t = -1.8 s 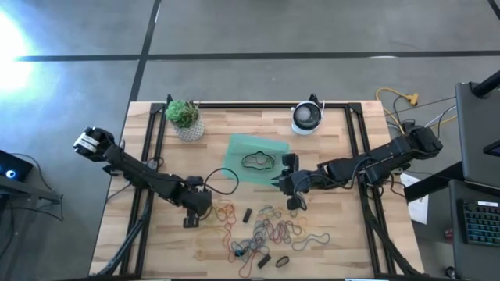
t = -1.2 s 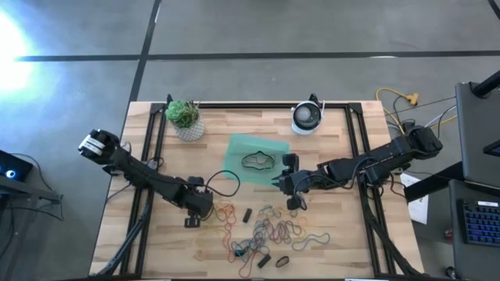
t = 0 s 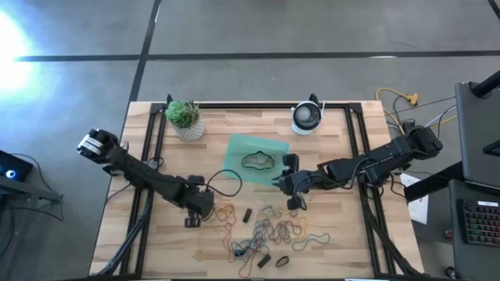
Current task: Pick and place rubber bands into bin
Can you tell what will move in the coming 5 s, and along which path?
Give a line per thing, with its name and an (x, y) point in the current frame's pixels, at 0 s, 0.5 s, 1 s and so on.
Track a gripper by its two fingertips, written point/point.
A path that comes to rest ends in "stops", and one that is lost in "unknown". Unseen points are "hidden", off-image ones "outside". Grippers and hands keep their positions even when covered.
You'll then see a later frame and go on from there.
robot's left gripper: (203, 205)/(203, 206) (226, 180)/(226, 180) (240, 143)/(240, 143) (245, 148)/(246, 148) (252, 154)/(252, 154) (252, 148)/(252, 151) (219, 161)/(220, 163) (219, 190)/(219, 193) (210, 207)/(211, 210) (209, 218)/(209, 221) (208, 218)/(208, 221)
robot's right gripper: (273, 183)/(273, 180) (275, 183)/(275, 181) (281, 190)/(281, 187) (283, 193)/(282, 191) stops

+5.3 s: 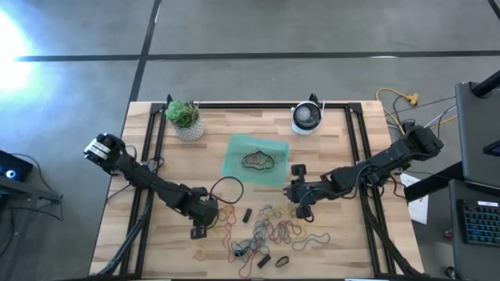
robot's left gripper: (208, 218)/(208, 221) (208, 218)/(208, 221) (208, 220)/(208, 220) (214, 217)/(214, 218) (212, 216)/(212, 216) (210, 217)/(210, 220) (209, 219)/(209, 222) (209, 219)/(209, 222) (208, 220)/(208, 221) (208, 220)/(208, 220) (215, 213)/(215, 214)

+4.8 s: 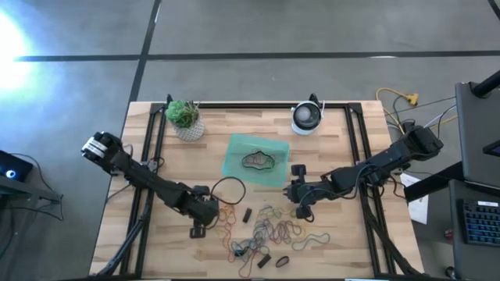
robot's left gripper: (210, 218)/(210, 218) (224, 198)/(224, 198) (242, 162)/(242, 162) (245, 152)/(245, 152) (248, 153)/(248, 155) (248, 150)/(249, 156) (246, 157)/(246, 164) (241, 160)/(242, 167) stops
robot's right gripper: (284, 193)/(284, 190) (284, 193)/(284, 191) (284, 193)/(284, 190) (291, 193)/(291, 191) (298, 198)/(298, 196) (301, 197)/(301, 194) (306, 199)/(306, 195) (303, 205)/(304, 197) (307, 210)/(308, 202) (309, 217)/(310, 208) (307, 214)/(308, 206)

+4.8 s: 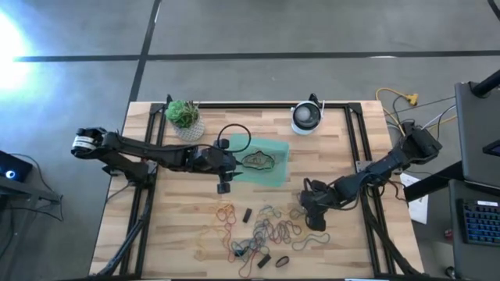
dark green rubber band: (295, 212) (295, 212) (295, 208) (294, 207) (292, 192) (287, 177) (278, 170) (270, 164) stops
robot's left gripper: (242, 164)/(242, 171) (242, 164)/(243, 171) (242, 164)/(243, 171) (243, 164)/(244, 171) (243, 164)/(244, 171) (243, 163)/(244, 170) (243, 162)/(243, 169) (242, 162)/(242, 169) (232, 195)/(230, 202) (231, 205)/(229, 213) (231, 204)/(229, 212)
robot's right gripper: (309, 216)/(309, 207) (305, 211)/(306, 204) (304, 207)/(305, 204) (303, 204)/(303, 204) (301, 190)/(301, 190) (287, 164)/(287, 164) (274, 159)/(274, 159) (273, 165)/(274, 158) (291, 201)/(289, 193) (302, 218)/(301, 211) (292, 214)/(291, 207)

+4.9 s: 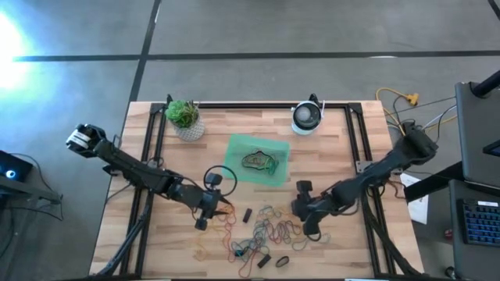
yellow rubber band: (282, 212) (281, 211) (281, 211) (281, 208) (282, 197) (280, 183) (275, 167) (271, 156) stops
grey-blue rubber band: (270, 212) (269, 212) (269, 212) (270, 211) (275, 205) (278, 203) stops
robot's left gripper: (231, 204)/(229, 212) (231, 204)/(229, 212) (231, 204)/(229, 212) (231, 204)/(229, 212) (230, 204)/(228, 211) (230, 203)/(228, 210) (230, 203)/(228, 210) (231, 203)/(229, 210) (230, 198)/(229, 205) (236, 208)/(234, 215) (244, 207)/(241, 213)
robot's right gripper: (293, 213)/(292, 206) (291, 217)/(290, 211) (290, 216)/(290, 212) (290, 206)/(290, 206) (290, 187)/(290, 187) (282, 174)/(282, 174) (281, 169)/(281, 169) (272, 147)/(272, 146) (270, 152)/(270, 150) (270, 168)/(269, 160) (272, 187)/(271, 179)

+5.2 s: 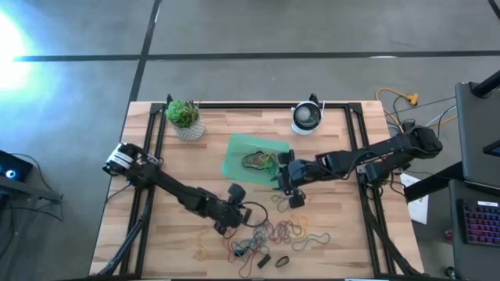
thick black band: (248, 215) (249, 216) (251, 216) (252, 217) (251, 217) (250, 182) (250, 158) (253, 161) stops
robot's left gripper: (245, 208)/(242, 214) (251, 213)/(248, 219) (253, 214)/(250, 220) (254, 221)/(251, 227) (253, 221)/(253, 221) (252, 185)/(252, 185) (250, 152)/(250, 153) (248, 152)/(249, 158) (237, 184)/(236, 191) (232, 204)/(231, 211) (231, 204)/(229, 211)
robot's right gripper: (274, 188)/(272, 182) (274, 190)/(273, 184) (275, 191)/(274, 186) (276, 191)/(275, 186) (278, 192)/(277, 187) (282, 190)/(281, 186) (284, 192)/(283, 189) (286, 193)/(285, 189) (292, 199)/(292, 194) (290, 202)/(289, 192) (288, 201)/(288, 190)

